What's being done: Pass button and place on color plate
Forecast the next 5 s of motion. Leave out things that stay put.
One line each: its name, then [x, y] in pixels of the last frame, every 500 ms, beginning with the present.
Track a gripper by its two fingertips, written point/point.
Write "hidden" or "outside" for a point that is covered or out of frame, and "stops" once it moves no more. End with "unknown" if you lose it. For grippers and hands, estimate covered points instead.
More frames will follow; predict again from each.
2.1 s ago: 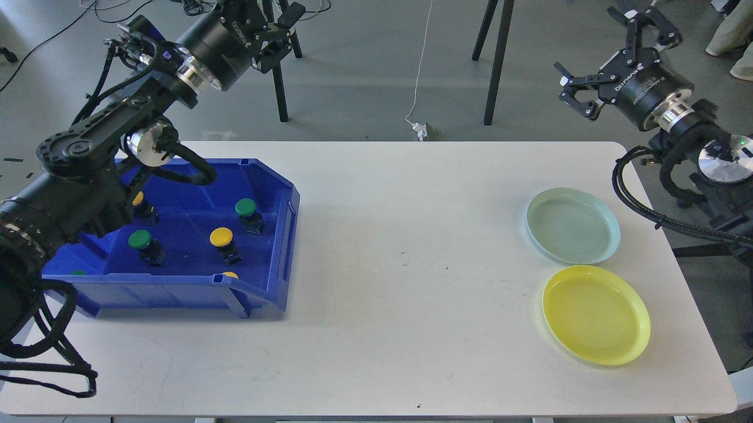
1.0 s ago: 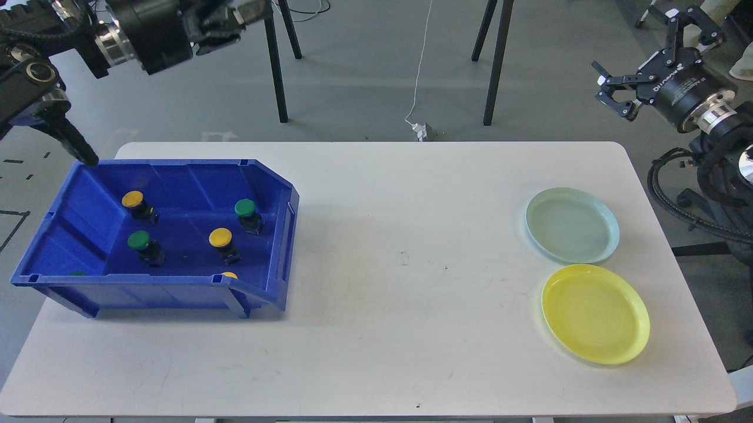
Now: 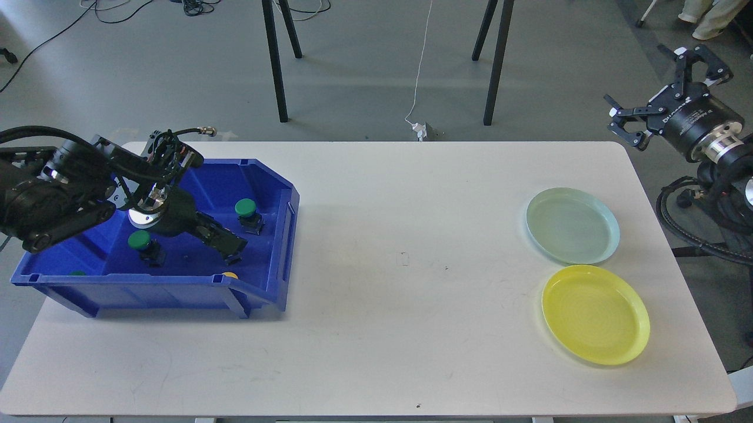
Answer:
yellow push button: [225, 244] [225, 244] [225, 244] [232, 200] [303, 64] [395, 113] [396, 114] [397, 114] [396, 114] [417, 115] [537, 157]
robot's left gripper: [237, 243]/[204, 223] [238, 246]/[205, 227] [234, 243]/[219, 234] [209, 205]/[207, 205] [310, 36]/[310, 38] [379, 105]/[378, 107] [380, 106]/[379, 108] [380, 107]/[379, 109] [380, 107]/[379, 110] [380, 88]/[372, 124] [336, 72]/[335, 114]
robot's right gripper: [658, 46]/[608, 92] [657, 57]/[609, 103] [667, 62]/[618, 107] [679, 58]/[627, 102] [687, 26]/[633, 80] [544, 83]/[517, 147] [446, 89]/[427, 152] [403, 79]/[387, 137] [392, 101]/[391, 108] [396, 105]/[396, 105] [571, 154]/[571, 154]

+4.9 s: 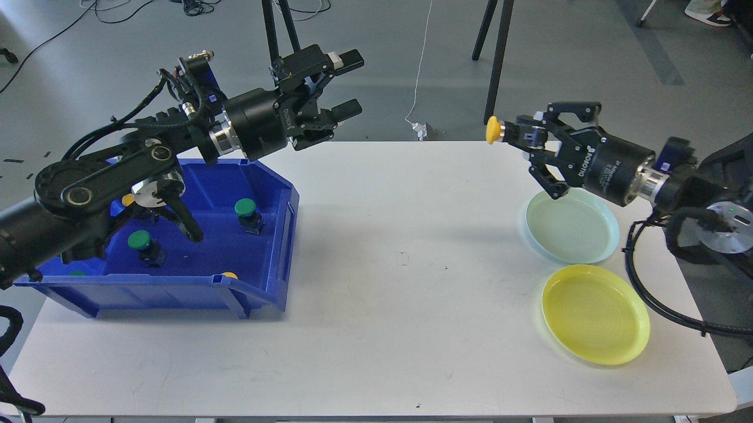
yellow push button: [516, 133] [632, 271] [616, 307] [574, 328] stops
green push button: [146, 248] [146, 248] [146, 248] [146, 248] [146, 248] [153, 239] [196, 163] [238, 87] [345, 101] [348, 103] [349, 106]
robot's left gripper: [353, 69]/[352, 113] [243, 158]/[213, 160] [172, 226]/[133, 212] [164, 247]/[124, 233] [163, 248]/[127, 237] [143, 239]/[140, 238] [137, 241]/[136, 240] [200, 96]/[199, 97] [329, 108]/[328, 110] stops
robot's right gripper: [527, 133]/[527, 133] [652, 247]/[655, 249] [621, 270]/[657, 299] [618, 249]/[652, 278] [658, 61]/[614, 127] [665, 59]/[617, 125] [664, 63]/[616, 128] [641, 82]/[596, 144] [491, 90]/[475, 153] [402, 81]/[397, 139] [374, 75]/[371, 127]

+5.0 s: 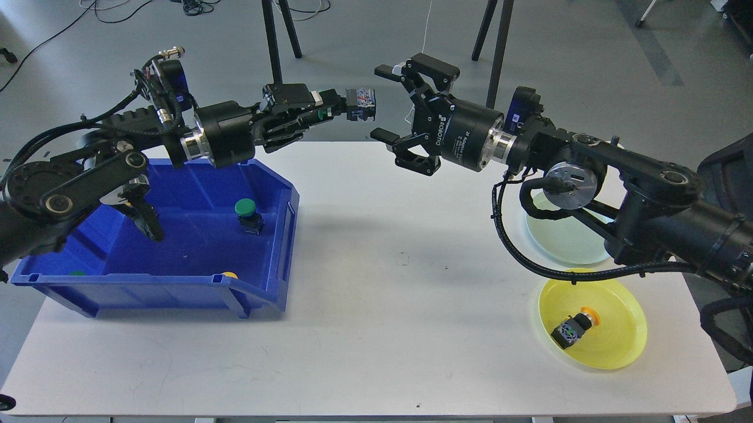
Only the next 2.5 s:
green push button: [349, 106] [348, 106] [344, 101] [410, 134] [502, 181] [578, 230]
robot's left gripper: [331, 110]/[330, 112] [331, 110]/[330, 112] [332, 105]/[326, 120] [329, 92]/[319, 122] [327, 87]/[318, 119] [326, 85]/[318, 118]
robot's right gripper: [373, 75]/[370, 127] [358, 95]/[358, 114] [353, 99]/[353, 99] [386, 100]/[386, 100] [547, 174]/[547, 175] [608, 205]/[568, 234]

